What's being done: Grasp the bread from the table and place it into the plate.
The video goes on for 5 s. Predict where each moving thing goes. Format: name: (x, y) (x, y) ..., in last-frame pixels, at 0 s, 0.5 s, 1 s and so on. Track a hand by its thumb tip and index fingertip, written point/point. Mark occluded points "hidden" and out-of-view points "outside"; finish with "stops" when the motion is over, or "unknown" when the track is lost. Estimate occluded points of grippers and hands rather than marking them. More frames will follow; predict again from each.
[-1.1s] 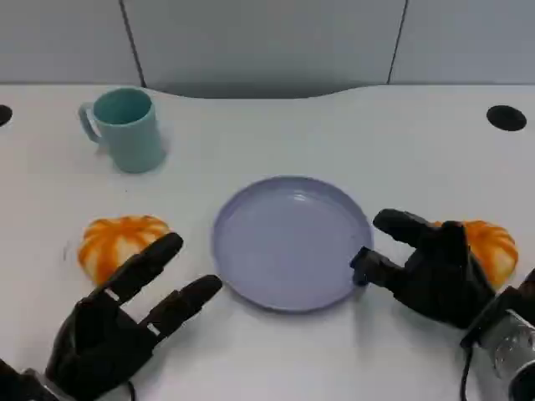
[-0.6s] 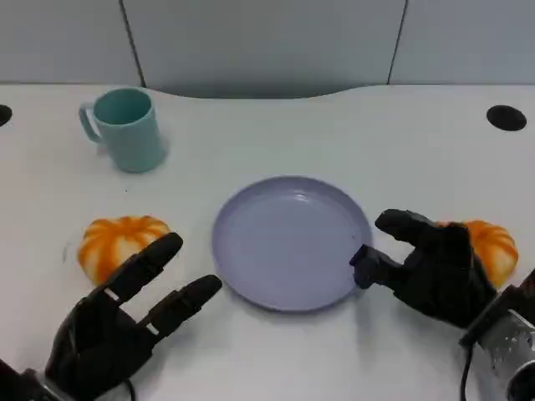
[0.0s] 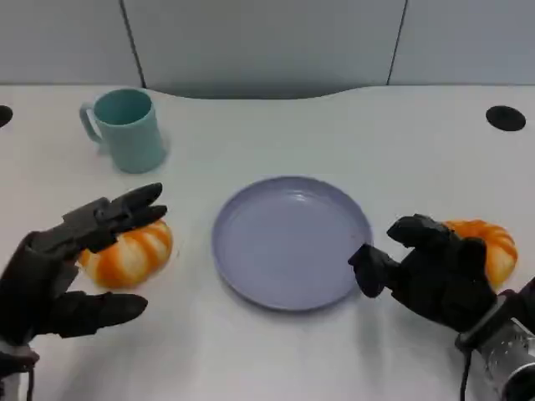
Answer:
round orange-striped bread: (125, 251) (125, 251) (124, 249) (120, 240) (117, 232) (127, 210) (187, 138) (292, 151) (299, 209) (304, 255) (306, 254)
left robot hand: (144, 304)/(159, 189) (166, 267)/(169, 167) (134, 263)/(150, 205) (141, 252)/(148, 200) (147, 240)/(145, 195) (165, 218)/(155, 177) (223, 150)/(213, 106) (324, 169)/(324, 127) (308, 196)/(305, 128) (282, 212)/(275, 129) (218, 179)/(197, 129)
right robot hand: (370, 292)/(390, 232) (369, 291)/(391, 231) (371, 296)/(398, 239) (373, 298)/(399, 241) (375, 301)/(401, 242) (374, 301)/(400, 242) (366, 292)/(388, 234) (354, 292)/(380, 238) (350, 286)/(374, 231) (346, 280)/(369, 225) (344, 277)/(365, 222)

